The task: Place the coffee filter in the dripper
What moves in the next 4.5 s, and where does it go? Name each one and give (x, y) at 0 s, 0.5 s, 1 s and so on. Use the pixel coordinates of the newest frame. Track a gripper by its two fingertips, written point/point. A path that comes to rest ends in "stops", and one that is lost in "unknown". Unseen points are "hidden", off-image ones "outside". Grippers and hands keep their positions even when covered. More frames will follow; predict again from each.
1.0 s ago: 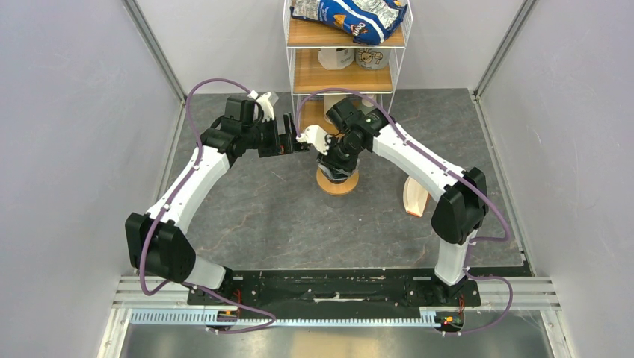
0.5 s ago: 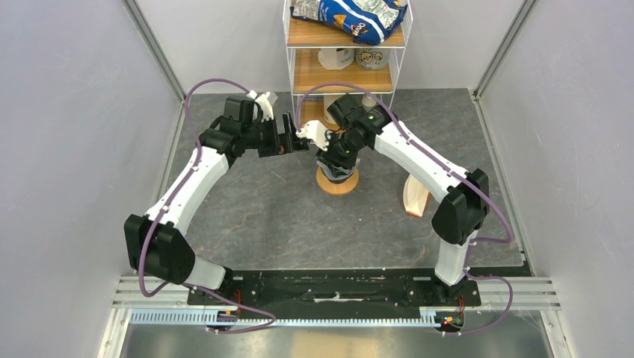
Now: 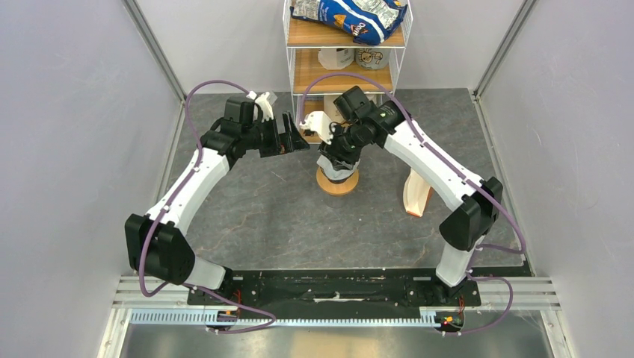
robot's left gripper: (288, 150)/(308, 146) (298, 152)/(313, 149) (304, 158)/(318, 156) (306, 162)/(319, 159) (307, 163)/(321, 160) (307, 166)/(321, 163) (305, 162)/(320, 160) (300, 158)/(317, 159) (259, 145)/(280, 145) (225, 162)/(251, 162)
robot's right gripper: (335, 168)/(337, 159) (350, 144)/(354, 139) (357, 153)/(361, 150) (354, 155)/(356, 153) (353, 158)/(355, 157) (353, 159)/(354, 158) (350, 160)/(356, 156) (350, 158)/(363, 148) (374, 150)/(395, 140) (402, 169)/(427, 167)

